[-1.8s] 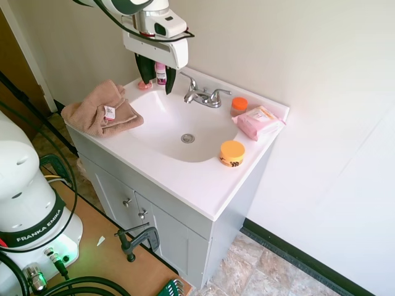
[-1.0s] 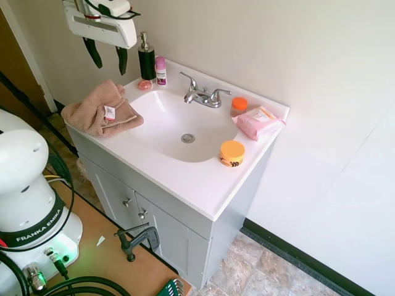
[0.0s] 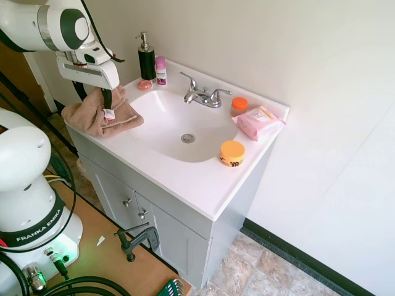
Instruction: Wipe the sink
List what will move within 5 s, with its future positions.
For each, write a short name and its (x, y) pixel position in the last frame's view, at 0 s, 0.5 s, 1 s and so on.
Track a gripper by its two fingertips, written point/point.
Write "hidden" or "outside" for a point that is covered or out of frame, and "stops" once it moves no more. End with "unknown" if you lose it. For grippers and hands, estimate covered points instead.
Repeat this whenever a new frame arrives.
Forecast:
brown towel: (102, 113) (102, 113) (104, 114) (108, 114) (119, 113) (129, 117) (142, 127) (156, 137) (176, 145) (190, 147) (197, 145)
gripper: (109, 110)/(90, 105) (110, 112)/(91, 107) (107, 111)/(93, 107) (105, 109)/(98, 107) (120, 105)/(116, 103) (129, 106)/(126, 103) (143, 129)/(140, 126) (154, 139)/(151, 137) (175, 149)/(170, 148) (190, 152)/(185, 152) (195, 148)/(190, 149)

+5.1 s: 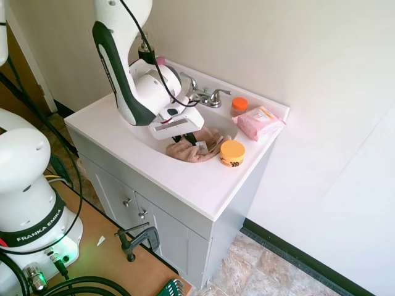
brown towel: (197, 145) (200, 143) (196, 140) (191, 139) (185, 137) (176, 133) (170, 132) (164, 129) (156, 123) (145, 116) (128, 112)
gripper: (196, 148)/(191, 149) (200, 144)/(196, 145) (194, 137)/(190, 138) (188, 133)/(184, 133) (184, 132)/(180, 130) (176, 126)/(173, 125) (170, 126)/(167, 124) (165, 126)/(163, 123) (157, 117)/(155, 114) (148, 109)/(146, 105) (117, 97)/(113, 94)

